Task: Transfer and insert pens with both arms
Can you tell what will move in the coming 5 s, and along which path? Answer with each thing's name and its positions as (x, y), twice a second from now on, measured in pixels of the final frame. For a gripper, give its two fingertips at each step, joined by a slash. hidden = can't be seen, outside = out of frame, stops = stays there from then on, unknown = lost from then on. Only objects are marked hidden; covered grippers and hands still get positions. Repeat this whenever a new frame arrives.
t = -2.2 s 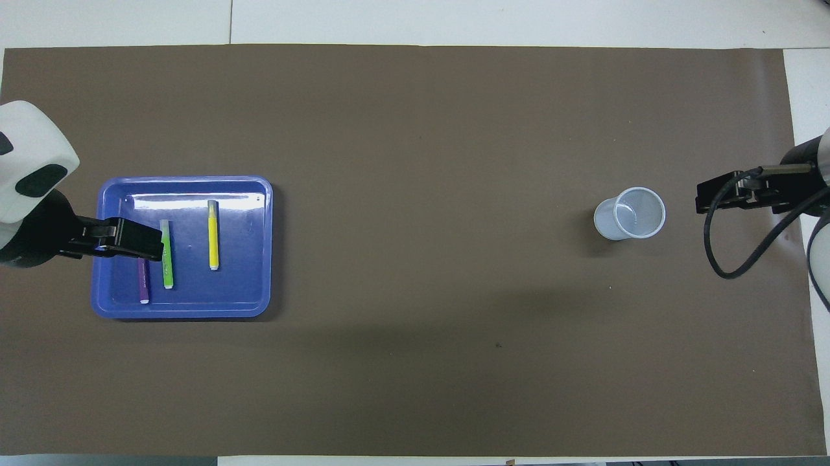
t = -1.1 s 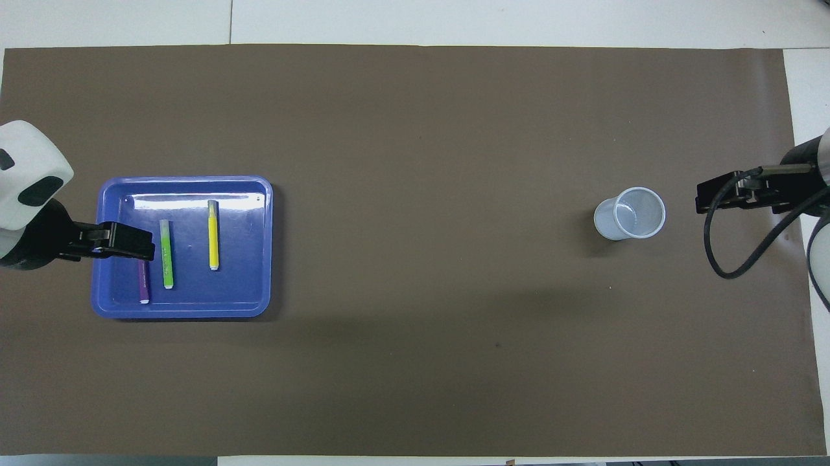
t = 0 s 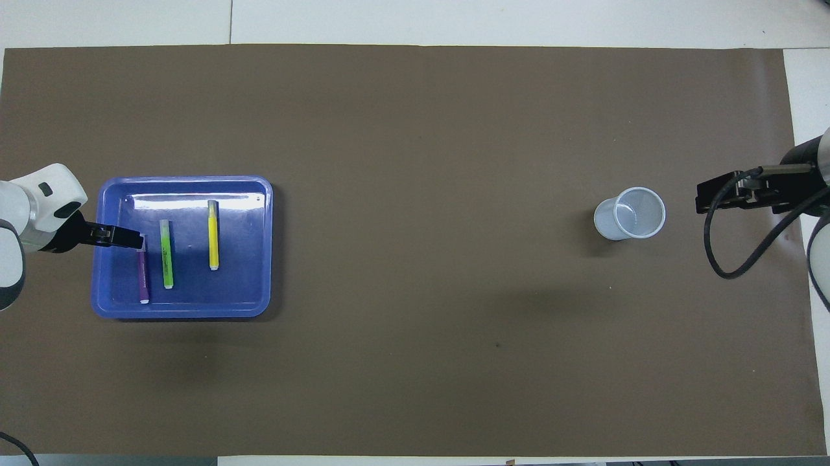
robot's left gripper: (139, 239)/(99, 235) (150, 249)/(116, 246) (150, 252)/(121, 250) (149, 255)/(121, 253) (141, 255)/(133, 254) (134, 253)/(134, 253) (134, 252)/(133, 252) (147, 254)/(129, 253) (141, 253)/(133, 253) stops
robot's right gripper: (774, 205)/(703, 205) (774, 205)/(703, 205) (772, 206)/(702, 206) (770, 207)/(699, 207) (769, 207)/(698, 208) (769, 207)/(698, 208) (768, 207)/(698, 208) (767, 207)/(696, 208) (764, 208)/(694, 209) (764, 208)/(694, 210) (757, 209)/(688, 210)

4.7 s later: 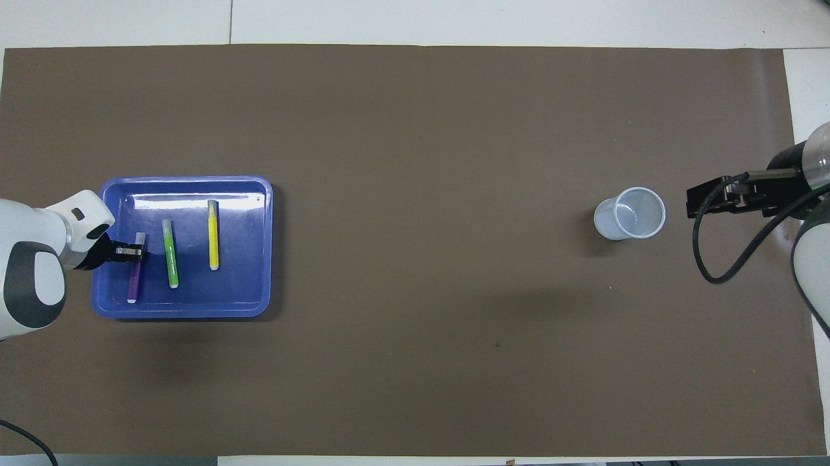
purple pen: (136, 267) (124, 264) (198, 260) (317, 264) (412, 271) (445, 271) (441, 264) (442, 261) (442, 260) (442, 261) (481, 244)
robot's left gripper: (140, 254)/(133, 254) (126, 248)/(118, 249) (200, 232)/(192, 238) (324, 259)/(320, 271) (412, 267)/(413, 279) (430, 267)/(432, 279) (428, 259)/(431, 271) (428, 259)/(431, 271) (428, 259)/(431, 271) (428, 260)/(432, 272) (423, 248)/(433, 282)
robot's right gripper: (764, 208)/(694, 210) (744, 210)/(677, 210) (680, 201)/(627, 194) (588, 208)/(544, 195) (506, 227)/(458, 205) (481, 253)/(429, 237) (497, 262)/(440, 253) (496, 253)/(439, 244) (484, 251)/(443, 245) (468, 249)/(457, 248) (486, 241)/(475, 240)

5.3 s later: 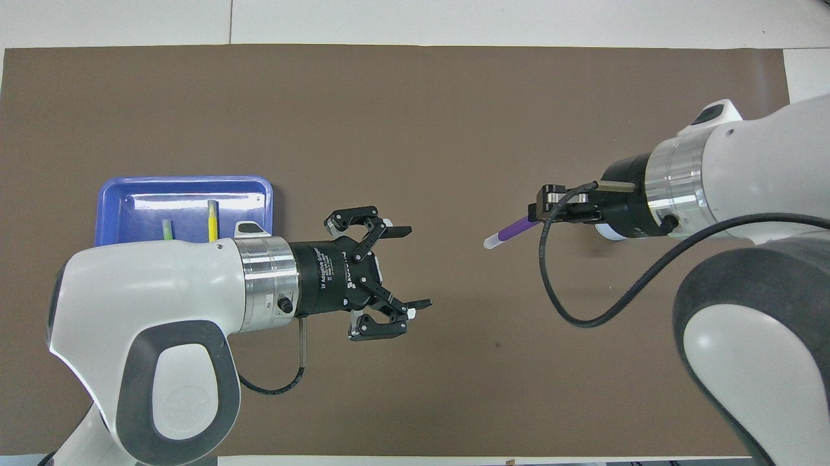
purple pen: (515, 229) (615, 212) (651, 203) (660, 213) (657, 214) (654, 216) (652, 217) (646, 221) (638, 226) (631, 229) (628, 228)
robot's left gripper: (411, 233)/(429, 297) (354, 226)/(363, 290) (296, 237)/(285, 298) (212, 243)/(182, 293) (163, 253)/(117, 282) (162, 228)/(113, 239) (178, 229)/(139, 235) (182, 241)/(147, 246) (181, 245)/(152, 249) (180, 247)/(154, 251) (172, 248)/(164, 250)
robot's right gripper: (539, 217)/(528, 216) (648, 196)/(638, 197) (678, 198)/(668, 201) (686, 205)/(677, 208) (678, 205)/(669, 208) (675, 205)/(667, 208) (669, 208)/(660, 211) (665, 210)/(657, 213) (685, 203)/(646, 219) (712, 185)/(664, 203) (761, 181)/(701, 186)

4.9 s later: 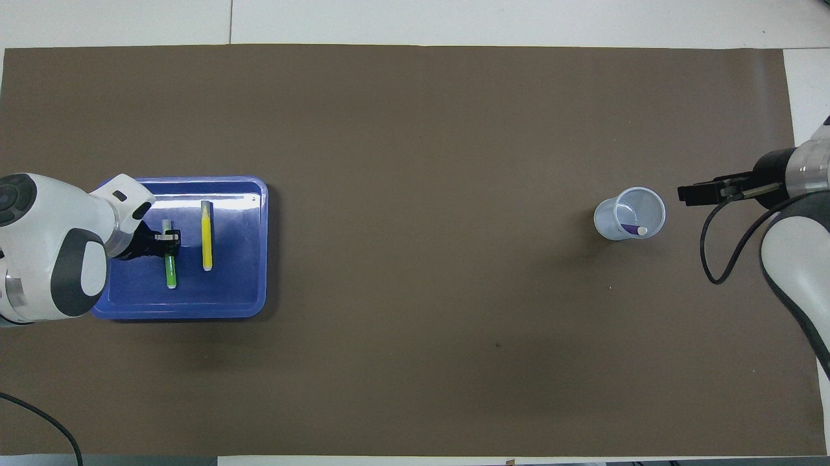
purple pen: (628, 228) (630, 229) (630, 229) (632, 222) (634, 215) (635, 208) (635, 208) hidden hidden hidden hidden
green pen: (170, 254) (169, 254) (157, 252) (211, 247) (267, 240) (324, 234) (399, 245) (463, 289) stops
robot's left gripper: (172, 248)/(164, 250) (170, 249)/(162, 250) (159, 247)/(151, 248) (157, 237)/(149, 240) (227, 217)/(221, 226) (317, 226)/(315, 238) (405, 243)/(407, 256) (460, 283)/(463, 296) stops
robot's right gripper: (753, 178)/(695, 188) (744, 193)/(679, 193) (771, 197)/(699, 195) (813, 200)/(733, 197) (803, 209)/(725, 206) (759, 214)/(690, 209) (667, 206)/(615, 195) (560, 214)/(508, 200) (518, 250)/(461, 245) (524, 282)/(464, 284) (523, 278)/(462, 280)

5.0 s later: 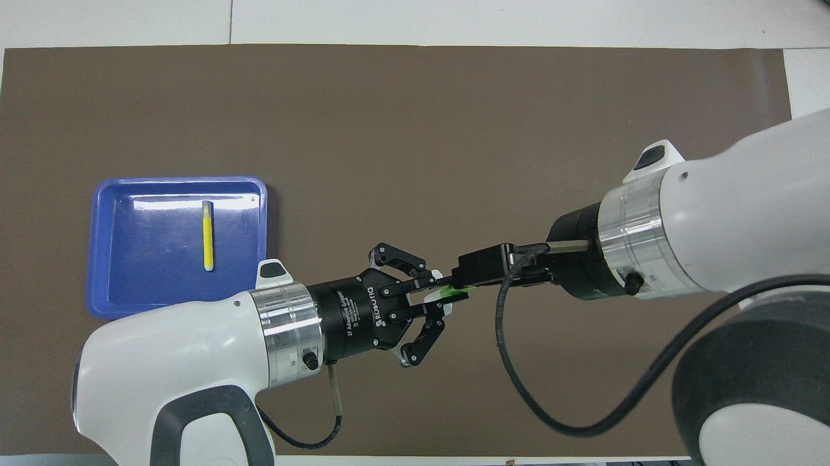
green pen: (464, 286) (464, 286) (464, 286) (481, 276) (540, 250) (659, 217) (666, 213) (661, 210) (657, 213) (659, 219) (652, 220)
robot's left gripper: (460, 278)/(464, 291) (459, 278)/(463, 290) (458, 278)/(463, 290) (449, 261)/(465, 305) (378, 216)/(409, 279) (340, 211)/(360, 275) (279, 235)/(277, 298) (231, 259)/(206, 311) (213, 249)/(175, 288) (212, 233)/(169, 261) (219, 212)/(174, 222)
robot's right gripper: (523, 278)/(462, 280) (499, 270)/(471, 271) (487, 271)/(476, 271) (509, 261)/(497, 261) (596, 222)/(585, 224) (694, 204)/(684, 209) (688, 203)/(679, 207) (679, 197)/(670, 200) (676, 203)/(667, 207) (678, 209)/(670, 212) (674, 210)/(664, 214)

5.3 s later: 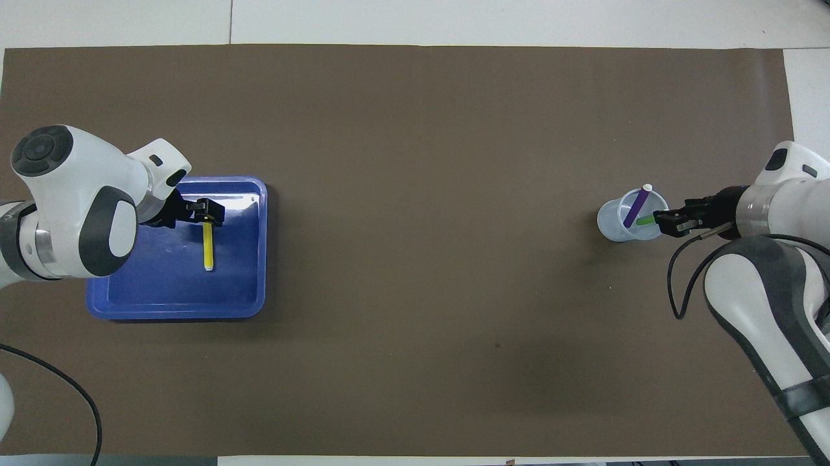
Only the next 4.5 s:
yellow pen: (207, 236) (207, 236) (204, 236) (203, 236) (201, 237) (192, 240) (187, 242) (264, 255) (382, 256) (441, 286)
robot's left gripper: (218, 219)/(174, 221) (220, 229)/(187, 229) (206, 228)/(199, 228) (206, 228)/(198, 228) (202, 230)/(194, 230) (194, 232)/(185, 233) (196, 232)/(187, 235) (266, 240)/(259, 250) (367, 242)/(366, 256) (447, 290)/(449, 304)
robot's right gripper: (685, 205)/(657, 216) (710, 188)/(661, 204) (753, 180)/(696, 193) (758, 188)/(691, 196) (763, 190)/(692, 196) (787, 192)/(711, 195) (803, 210)/(728, 208) (793, 222)/(720, 220) (788, 214)/(714, 218) (678, 200)/(616, 196)

